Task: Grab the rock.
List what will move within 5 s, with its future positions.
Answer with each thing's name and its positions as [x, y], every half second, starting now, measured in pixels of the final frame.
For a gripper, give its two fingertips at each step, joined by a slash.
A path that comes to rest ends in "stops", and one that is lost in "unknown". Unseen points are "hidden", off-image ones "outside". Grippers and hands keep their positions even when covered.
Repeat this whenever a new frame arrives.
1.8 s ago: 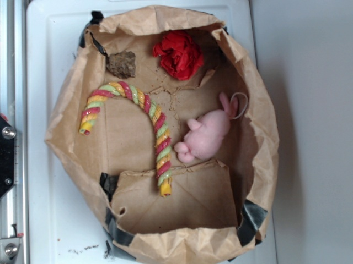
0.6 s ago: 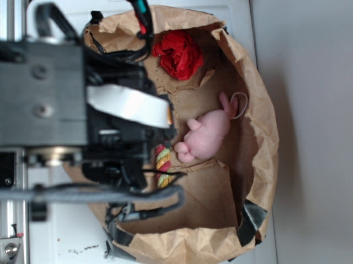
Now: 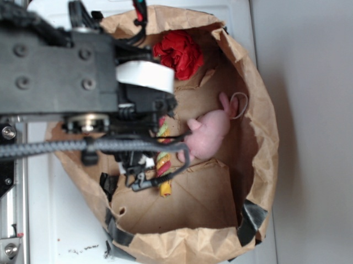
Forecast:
black robot gripper: [127, 85]/[127, 140] [124, 85]/[124, 140] [134, 85]/[134, 139] [158, 85]/[159, 137] [164, 76]/[173, 127] [151, 64]/[167, 110] [131, 66]/[148, 113] [128, 60]/[137, 105] [135, 54]/[135, 98] [140, 50]/[137, 93] [142, 47]/[138, 91]

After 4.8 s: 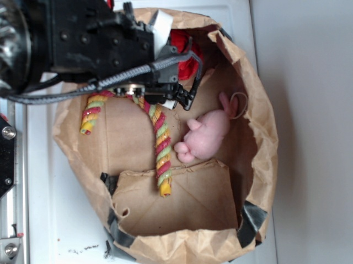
black robot gripper: [142, 47]/[138, 91] [141, 47]/[136, 91] [133, 49]/[128, 93] [132, 45]/[126, 88] [140, 39]/[131, 80] [137, 42]/[126, 81] [135, 44]/[121, 82] [135, 45]/[121, 83] [135, 43]/[122, 81] [133, 42]/[119, 80] [128, 45]/[113, 82]

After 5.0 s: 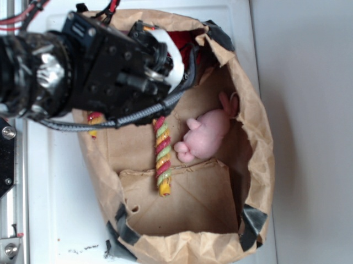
black robot gripper: [128, 45]/[113, 82] [126, 46]/[112, 83] [126, 46]/[112, 82] [129, 41]/[118, 77] [134, 29]/[124, 65] [137, 22]/[123, 57] [130, 28]/[120, 63] [127, 39]/[117, 75] [125, 43]/[114, 78] [122, 47]/[112, 80] [120, 48]/[110, 81]

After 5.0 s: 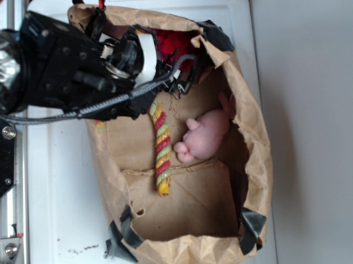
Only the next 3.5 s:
brown rock: hidden hidden hidden hidden hidden hidden [112, 65] [97, 67]
black robot gripper: [120, 48]/[110, 81] [122, 46]/[112, 79] [124, 44]/[115, 77] [123, 46]/[112, 78] [121, 51]/[113, 77] [120, 51]/[113, 75] [118, 49]/[112, 71] [105, 47]/[97, 67]

